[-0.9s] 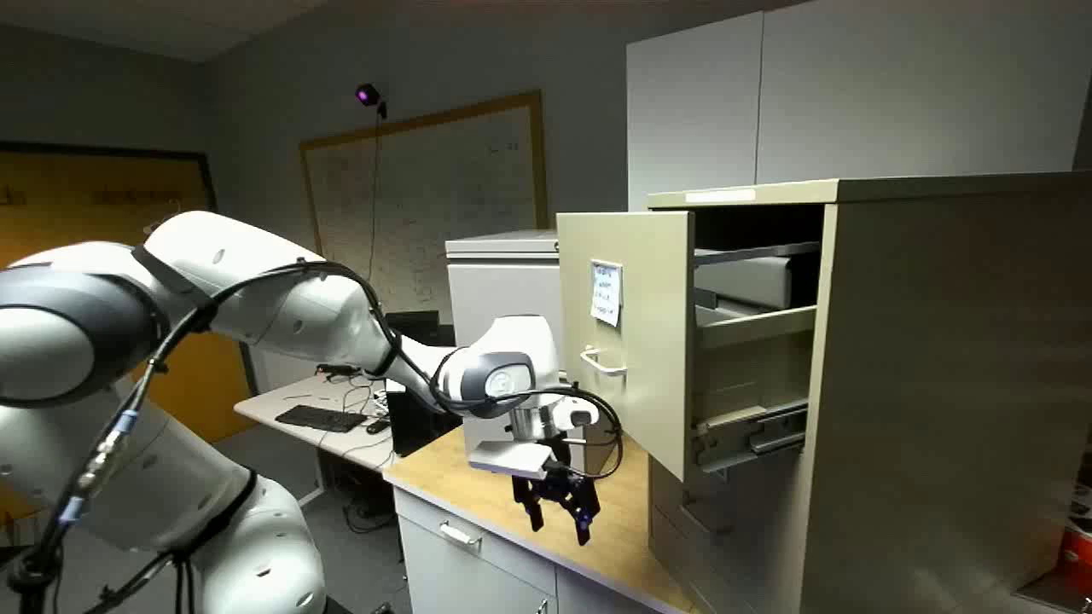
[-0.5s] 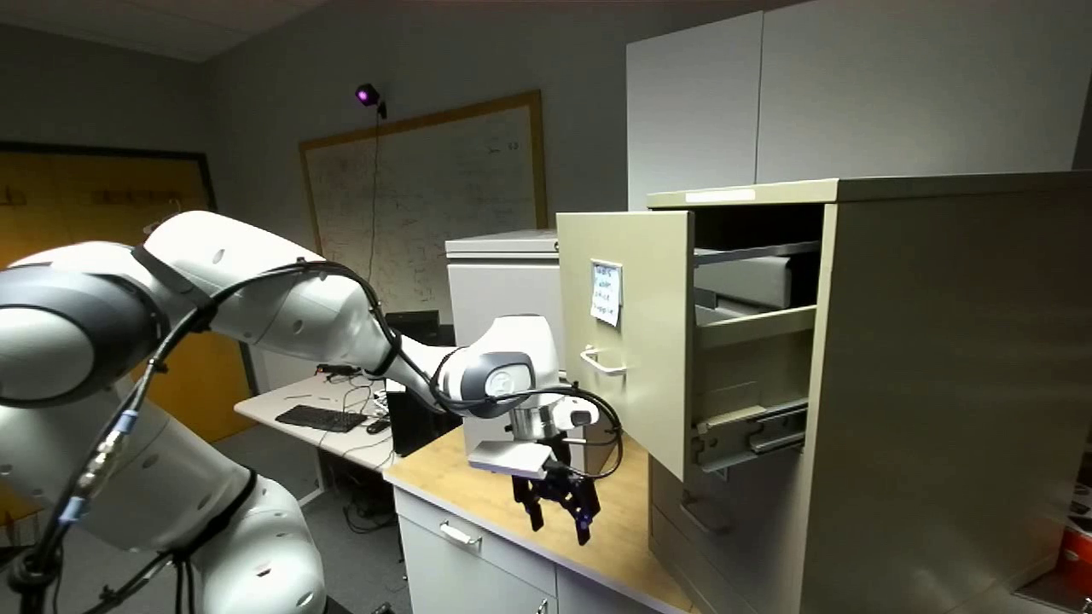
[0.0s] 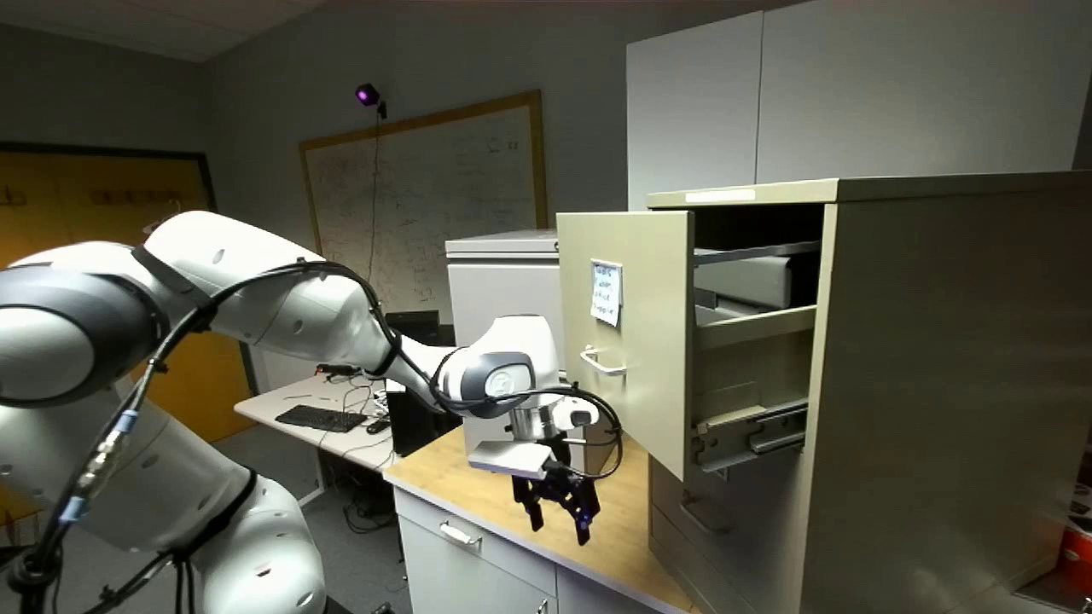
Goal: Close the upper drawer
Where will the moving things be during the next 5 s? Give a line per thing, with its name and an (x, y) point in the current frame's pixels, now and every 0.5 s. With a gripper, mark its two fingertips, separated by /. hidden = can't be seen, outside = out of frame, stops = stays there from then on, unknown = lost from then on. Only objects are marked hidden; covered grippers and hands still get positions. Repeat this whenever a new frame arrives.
beige filing cabinet drawer with paper label: (682, 331) (682, 331) (682, 331) (682, 331) (682, 331) (683, 331) (684, 331) (692, 329) (712, 324) (727, 320) (736, 317)
gripper: (583, 546)/(539, 532) (583, 540)/(545, 528) (571, 518)/(558, 515) (561, 464)/(560, 465) (551, 415)/(551, 415) (565, 364)/(565, 364) (578, 343)/(578, 343) (588, 341)/(588, 342) (617, 338)/(617, 339) (645, 339)/(644, 339) (658, 338)/(657, 338)

